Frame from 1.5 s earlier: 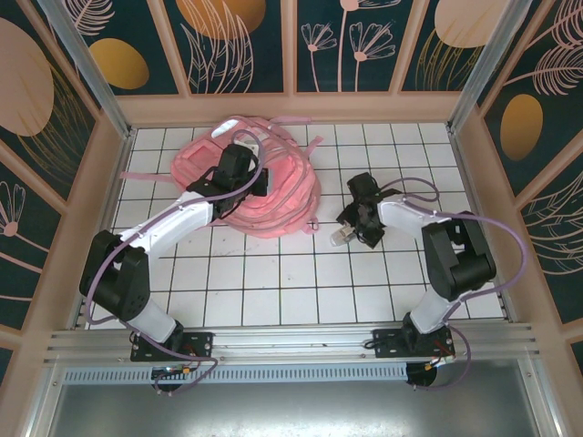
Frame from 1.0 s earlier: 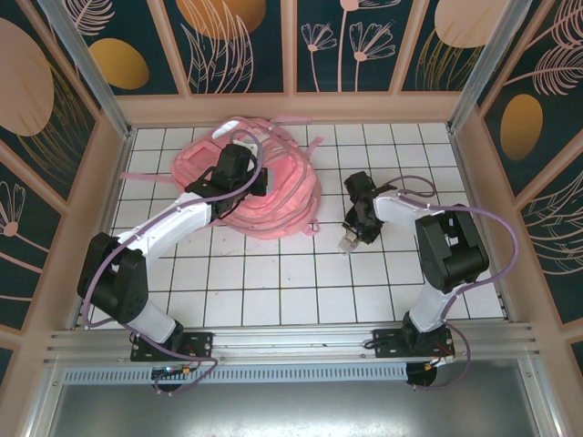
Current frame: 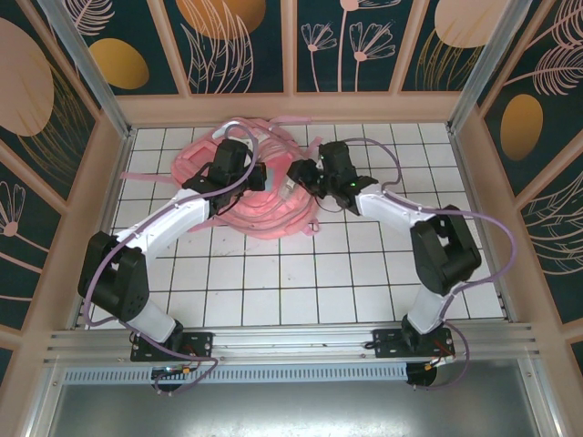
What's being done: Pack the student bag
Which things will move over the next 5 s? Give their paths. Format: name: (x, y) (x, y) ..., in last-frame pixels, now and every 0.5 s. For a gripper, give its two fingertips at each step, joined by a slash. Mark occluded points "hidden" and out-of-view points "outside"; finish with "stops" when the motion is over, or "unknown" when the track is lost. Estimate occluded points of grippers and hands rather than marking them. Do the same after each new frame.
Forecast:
pink backpack: (251, 177) (251, 176) (251, 176) (251, 176) (252, 177) (252, 177) (252, 175) (250, 173) (256, 174) (268, 177) (281, 184)
robot's left gripper: (262, 170)/(262, 170) (260, 169)/(260, 169) (262, 168)/(262, 168) (267, 169)/(270, 169) (248, 163)/(272, 156) (205, 202)/(228, 187) (213, 201)/(217, 198) (218, 203)/(219, 202) (225, 198)/(226, 197) (231, 190)/(234, 188) (220, 174)/(237, 163)
robot's right gripper: (290, 172)/(298, 178) (274, 159)/(285, 172) (271, 156)/(274, 160) (280, 167)/(289, 172) (296, 189)/(310, 193) (245, 218)/(256, 221) (243, 210)/(252, 214) (254, 210)/(254, 210) (282, 215)/(282, 215) (294, 208)/(294, 208) (254, 227)/(254, 227)

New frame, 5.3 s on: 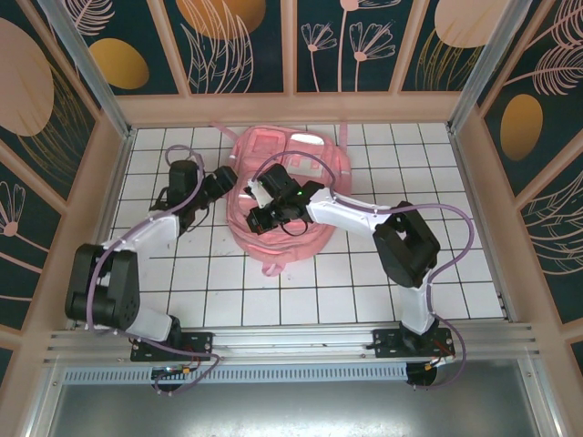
pink backpack: (287, 191) (288, 191) (290, 190) (289, 188) (286, 183) (281, 175) (274, 167) (269, 163) stops
robot's left gripper: (217, 186)/(232, 174) (239, 205)/(244, 199) (246, 202)/(247, 201) (247, 199)/(248, 199) (245, 193)/(245, 193) (232, 172)/(233, 171) (231, 169)/(232, 169) (226, 169)/(227, 168) (216, 170)/(230, 161) (243, 200)/(252, 185) (242, 213)/(249, 194)
robot's right gripper: (251, 226)/(251, 226) (252, 229)/(253, 229) (261, 231)/(261, 231) (306, 228)/(306, 228) (332, 212)/(332, 212) (313, 206)/(313, 206) (321, 182)/(321, 182) (314, 174)/(323, 170) (309, 175)/(319, 171) (306, 180)/(315, 176) (311, 178)/(311, 178)

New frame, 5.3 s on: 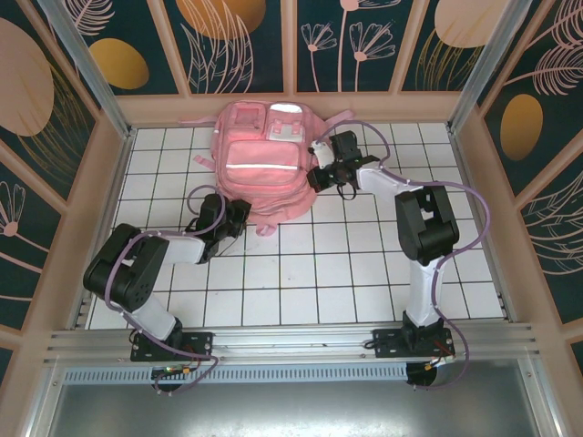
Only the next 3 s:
pink backpack: (267, 160) (261, 170) (257, 178) stops
robot's left gripper: (248, 211)/(249, 205) (235, 225)/(235, 224) (204, 230)/(218, 207) (146, 210)/(176, 194) (147, 202)/(179, 192) stops
robot's right gripper: (309, 179)/(309, 179) (324, 156)/(325, 156) (329, 163)/(341, 160) (405, 199)/(424, 204) (401, 196)/(430, 204) stops

